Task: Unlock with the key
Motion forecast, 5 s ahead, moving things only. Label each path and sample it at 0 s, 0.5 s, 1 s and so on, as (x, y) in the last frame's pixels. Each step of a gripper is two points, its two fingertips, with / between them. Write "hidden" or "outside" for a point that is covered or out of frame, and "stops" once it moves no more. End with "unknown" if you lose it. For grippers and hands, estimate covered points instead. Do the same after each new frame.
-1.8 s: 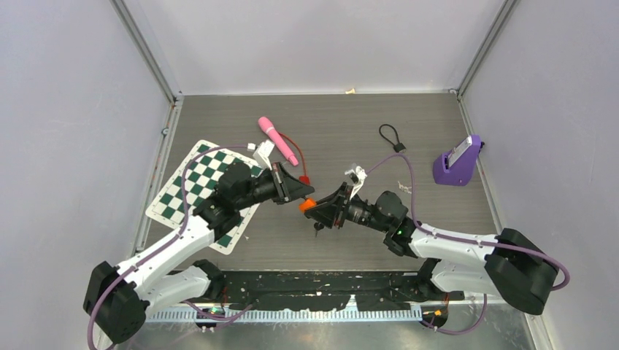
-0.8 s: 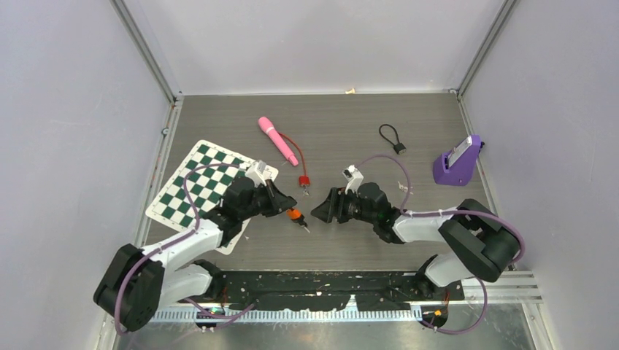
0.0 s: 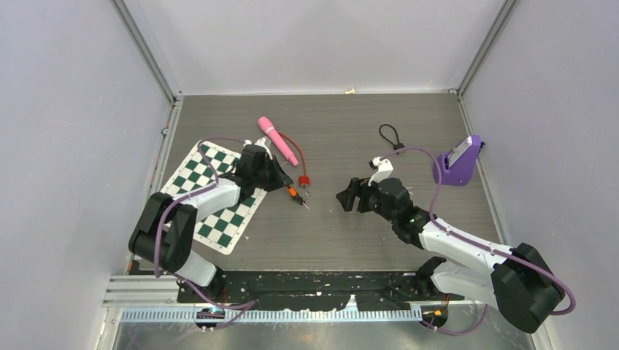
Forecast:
orange padlock: (291, 191) (271, 213) (273, 217) (276, 215) (278, 210) stops
black-headed keys: (302, 202) (285, 228) stops
black cable padlock: (393, 139) (393, 139) (393, 139) (393, 139) (393, 139) hidden (391, 140) (384, 146) (361, 174) (338, 203) (336, 204)
robot's left gripper: (288, 181)/(289, 181) (268, 201)/(269, 201) (264, 215)/(266, 214) (280, 200)/(285, 199) (261, 179)/(284, 172) (205, 158)/(237, 152) (195, 178)/(229, 175) (188, 177)/(223, 172) stops
robot's right gripper: (338, 196)/(356, 192) (329, 203)/(344, 196) (325, 204)/(339, 196) (319, 208)/(330, 201) (327, 198)/(343, 190) (375, 145)/(399, 148) (386, 138)/(408, 140) (389, 151)/(395, 151) (354, 196)/(362, 194) (340, 217)/(349, 215) (333, 202)/(353, 199)

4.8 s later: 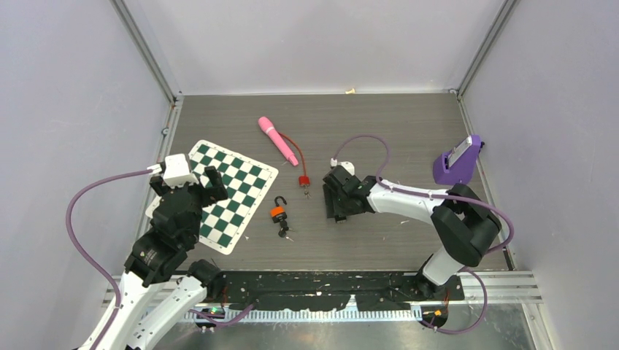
small silver keys: hidden hidden (405, 188) (405, 188) (401, 191) (388, 203) (375, 223) (374, 228) (373, 228) (370, 229) hidden
robot's left gripper: (184, 178)/(219, 171) (184, 178)/(219, 172) (183, 179)/(218, 172) (183, 179)/(218, 172) (183, 179)/(218, 172) (185, 179)/(219, 173) (190, 178)/(224, 173) (192, 178)/(226, 174) (193, 178)/(227, 174) (202, 178)/(235, 175) (211, 178)/(243, 177)
robot's right gripper: (331, 213)/(348, 211) (385, 170)/(405, 174) (396, 181)/(405, 183) (395, 182)/(403, 184) (396, 187)/(399, 187) (386, 199)/(386, 199) (367, 221)/(372, 221) (371, 223)/(382, 223) (371, 226)/(377, 226) (371, 223)/(371, 223) (364, 231)/(364, 231)

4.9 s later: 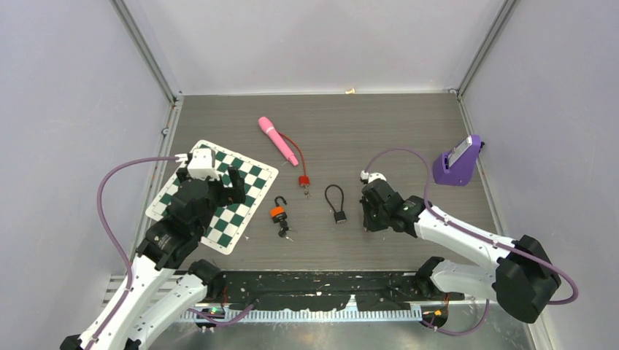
small silver keys: (367, 230) (358, 244) (358, 244) (357, 244) (357, 243) (357, 243) (357, 244) (357, 247) (360, 249) stops
robot's right gripper: (366, 225)/(366, 225) (352, 245)/(362, 240) (356, 237)/(367, 235) (355, 240)/(363, 239) (358, 235)/(358, 235) (355, 233)/(359, 232) (351, 240)/(357, 237) (351, 247)/(357, 243) (353, 247)/(357, 244) (356, 234)/(356, 234) (355, 248)/(365, 239)

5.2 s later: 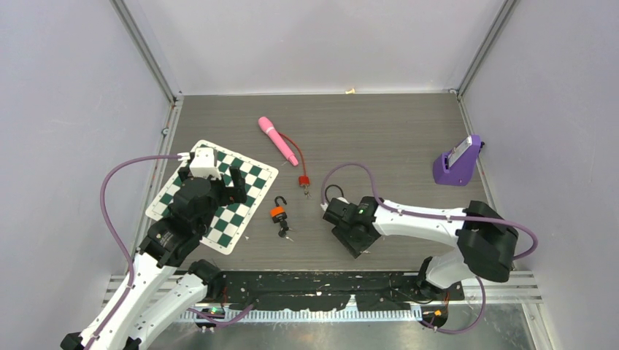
small silver keys: (363, 251) (363, 252) (354, 244) (353, 239) (353, 235) (352, 230) (354, 231) hidden hidden hidden hidden
robot's left gripper: (211, 178)/(244, 178) (211, 178)/(243, 177) (210, 178)/(242, 177) (210, 178)/(242, 177) (216, 178)/(248, 179) (215, 178)/(248, 179) (214, 178)/(246, 179) (223, 178)/(254, 181) (258, 192)/(282, 194) (285, 204)/(302, 193) (298, 210)/(309, 193)
robot's right gripper: (358, 253)/(368, 243) (359, 257)/(367, 248) (358, 243)/(361, 242) (355, 231)/(355, 231) (351, 229)/(360, 226) (348, 227)/(357, 219) (350, 231)/(355, 222) (348, 229)/(348, 229) (335, 215)/(335, 215) (317, 206)/(317, 206) (302, 203)/(302, 203)

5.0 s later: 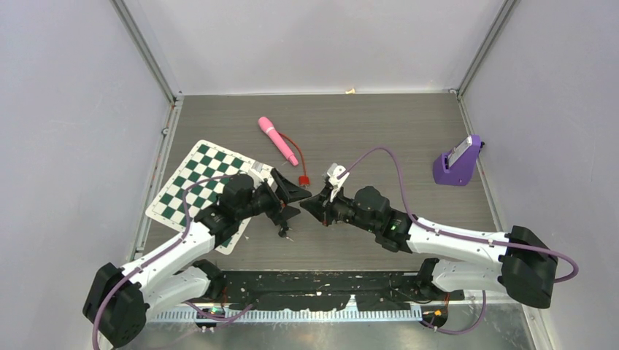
small silver keys: hidden (299, 206) hidden hidden (292, 212) (300, 204) (321, 188) (328, 181) (321, 181) stops
robot's left gripper: (299, 210)/(309, 193) (302, 199)/(303, 197) (295, 200)/(295, 199) (294, 201)/(294, 200) (295, 201)/(296, 201) (282, 183)/(300, 176) (275, 170)/(298, 168) (285, 189)/(302, 188) (306, 186)/(312, 186) (310, 187)/(314, 187) (316, 187)/(318, 187)
robot's right gripper: (302, 203)/(302, 203) (303, 207)/(303, 207) (303, 217)/(309, 210) (290, 227)/(297, 215) (286, 215)/(294, 206) (290, 212)/(290, 212) (329, 186)/(329, 186) (326, 180)/(326, 180) (317, 181)/(317, 181) stops

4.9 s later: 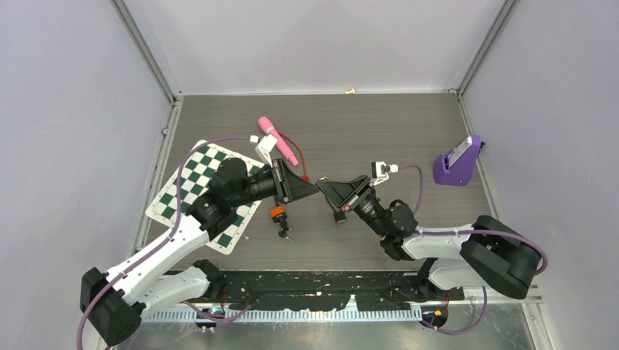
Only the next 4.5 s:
small silver keys: (320, 181) (319, 180) (312, 184) (309, 189) (307, 194) (305, 198) (302, 199) (302, 200) (302, 199) (307, 197)
robot's left gripper: (315, 187)/(318, 187) (316, 185)/(316, 185) (308, 184)/(308, 184) (301, 189)/(301, 189) (301, 195)/(301, 195) (300, 198)/(300, 198) (300, 200)/(300, 200) (299, 201)/(300, 201) (298, 200)/(300, 200) (289, 187)/(300, 191)
robot's right gripper: (317, 181)/(317, 181) (317, 180)/(316, 180) (320, 186)/(319, 185) (331, 185)/(336, 178) (321, 205)/(327, 189) (305, 203)/(307, 195) (301, 200)/(302, 193) (302, 199)/(303, 193) (302, 199)/(303, 198) (307, 191)/(307, 190)

